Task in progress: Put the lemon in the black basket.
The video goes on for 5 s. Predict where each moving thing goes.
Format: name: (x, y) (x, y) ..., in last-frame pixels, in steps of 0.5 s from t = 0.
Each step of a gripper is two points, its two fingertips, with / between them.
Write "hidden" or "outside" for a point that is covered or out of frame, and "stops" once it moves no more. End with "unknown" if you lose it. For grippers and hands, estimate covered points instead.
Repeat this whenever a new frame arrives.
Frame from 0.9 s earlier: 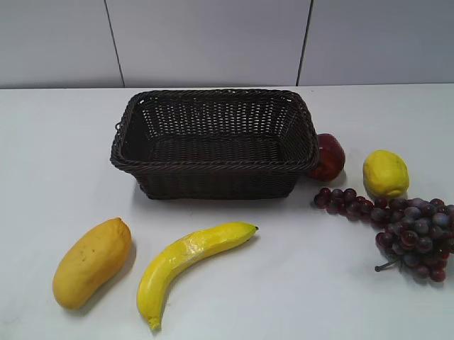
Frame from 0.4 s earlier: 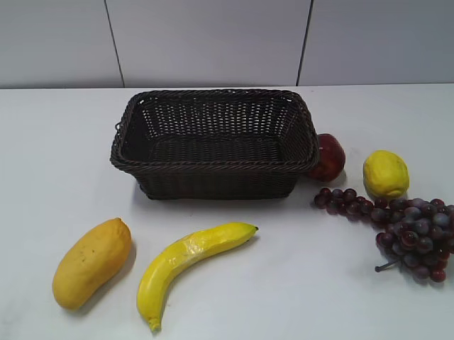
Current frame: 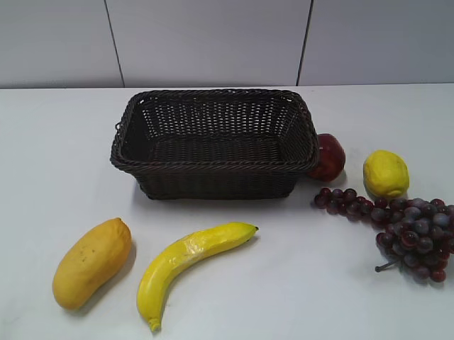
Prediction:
yellow lemon: (386, 174) (386, 174) (386, 174) (386, 174) (383, 155) (374, 105) (326, 77) (263, 104) (223, 122) (211, 137) (213, 150)
black robot gripper: outside outside (416, 157)/(453, 154) (386, 172)/(427, 169) (362, 162)/(406, 158) (349, 116)/(397, 108) (301, 89)/(348, 79) (240, 116)/(283, 106) (228, 112)/(268, 101) (291, 75)/(332, 66) (401, 67)/(432, 60)

